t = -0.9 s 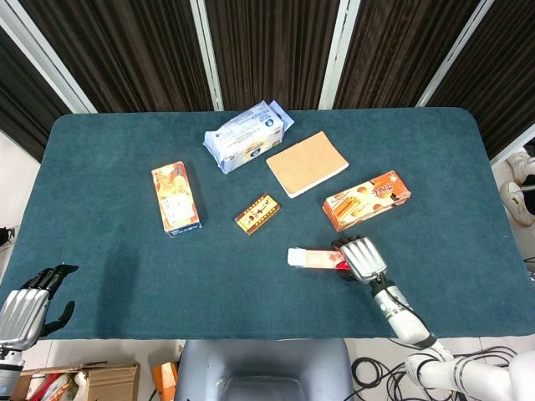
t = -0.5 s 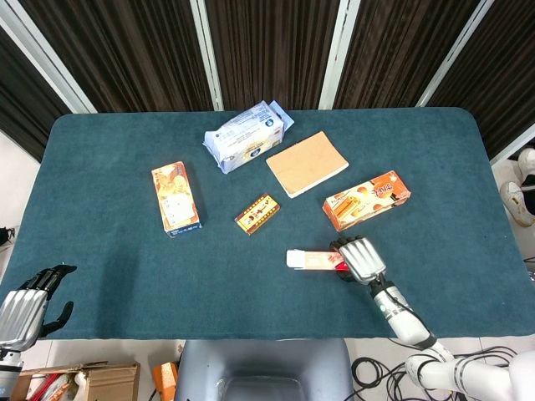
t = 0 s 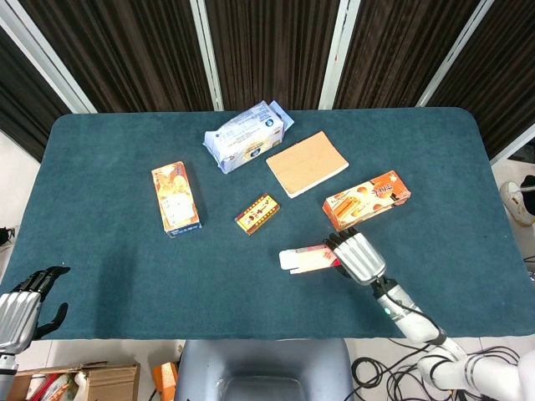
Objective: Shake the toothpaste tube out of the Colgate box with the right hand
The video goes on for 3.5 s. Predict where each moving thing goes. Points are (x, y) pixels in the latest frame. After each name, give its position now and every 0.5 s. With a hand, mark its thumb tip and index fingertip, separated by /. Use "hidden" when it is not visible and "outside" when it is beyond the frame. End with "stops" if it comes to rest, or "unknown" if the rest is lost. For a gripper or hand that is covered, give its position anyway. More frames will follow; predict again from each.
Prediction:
pink Colgate box: (326, 256) (339, 246) (343, 241) (359, 225) (343, 265) (334, 289) (335, 285) (335, 285)
pink toothpaste tube: hidden hidden (323, 248) (313, 241) (314, 244) stops
left robot hand: (65, 304)/(69, 268) (67, 304)/(71, 269) (69, 305)/(74, 270) (69, 305)/(74, 270) (70, 305)/(75, 270) stops
right robot hand: (337, 267)/(324, 241) (337, 258)/(324, 243) (339, 253)/(324, 244) (355, 236)/(342, 220) (351, 276)/(337, 253) (344, 300)/(329, 273) (350, 297)/(327, 260) (387, 296)/(378, 242)

